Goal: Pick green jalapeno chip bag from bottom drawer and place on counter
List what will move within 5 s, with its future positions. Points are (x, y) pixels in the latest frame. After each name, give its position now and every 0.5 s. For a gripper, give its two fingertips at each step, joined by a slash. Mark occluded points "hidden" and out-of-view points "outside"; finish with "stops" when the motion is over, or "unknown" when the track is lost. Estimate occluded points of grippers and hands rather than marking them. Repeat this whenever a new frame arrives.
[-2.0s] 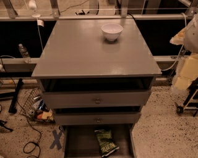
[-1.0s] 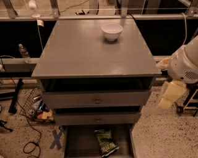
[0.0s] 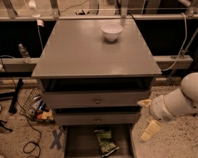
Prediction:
white robot gripper with yellow fingers: (137, 103)/(140, 142) (139, 110)/(139, 147) (142, 125)/(137, 156) (140, 137)/(136, 157) (137, 146)/(135, 157) (136, 144)/(132, 157) (134, 143)/(127, 157) (130, 141)/(122, 157) (125, 139)/(115, 156) (123, 137)/(111, 152) (121, 136)/(108, 150)

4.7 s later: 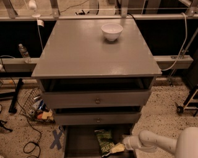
green jalapeno chip bag: (106, 143) (106, 143) (106, 143) (105, 143) (103, 144) stops
white robot gripper with yellow fingers: (122, 136)/(110, 151) (120, 137)/(108, 151) (118, 138)/(106, 152) (114, 141)/(104, 153) (110, 143)/(104, 151) (110, 142)/(108, 145) (112, 141)/(111, 142) (112, 141)/(111, 142) (112, 141)/(111, 143) (113, 138)/(103, 149) (109, 139)/(97, 151)

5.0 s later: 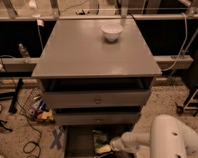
green jalapeno chip bag: (102, 144) (102, 143) (103, 142) (105, 141) (107, 140) (108, 140) (110, 143) (109, 147) stops
white robot gripper with yellow fingers: (109, 139)/(97, 151) (107, 140)/(96, 149) (104, 142)/(99, 145) (105, 141)/(101, 144) (106, 140)/(103, 143) (108, 140)/(105, 143) (111, 142)/(107, 146) (113, 142)/(109, 150) (113, 142)/(110, 152) stops

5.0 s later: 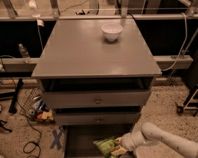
green jalapeno chip bag: (110, 148) (107, 144) (107, 141) (108, 138) (112, 133) (116, 125) (117, 122) (126, 112) (132, 104) (135, 96) (134, 89)
white robot gripper with yellow fingers: (114, 142)/(110, 153) (112, 137)/(110, 149) (111, 133)/(110, 146) (112, 131)/(111, 144) (117, 125)/(115, 139) (120, 116)/(119, 130) (122, 114)/(121, 128) (131, 104)/(130, 119) (137, 96)/(136, 111) (140, 88)/(139, 104) (141, 80)/(139, 96)

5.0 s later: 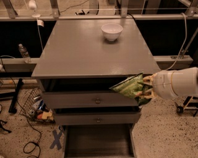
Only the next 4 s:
green jalapeno chip bag: (134, 89) (138, 75) (141, 60) (133, 50) (125, 46) (123, 46) (123, 46) (121, 49) (121, 49)
white robot gripper with yellow fingers: (141, 80)/(139, 96) (146, 66)/(142, 83) (149, 50)/(144, 67) (142, 42)/(136, 57) (134, 38)/(128, 52) (132, 38)/(126, 51) (131, 38)/(125, 51) (129, 34)/(124, 59) (130, 30)/(126, 64)

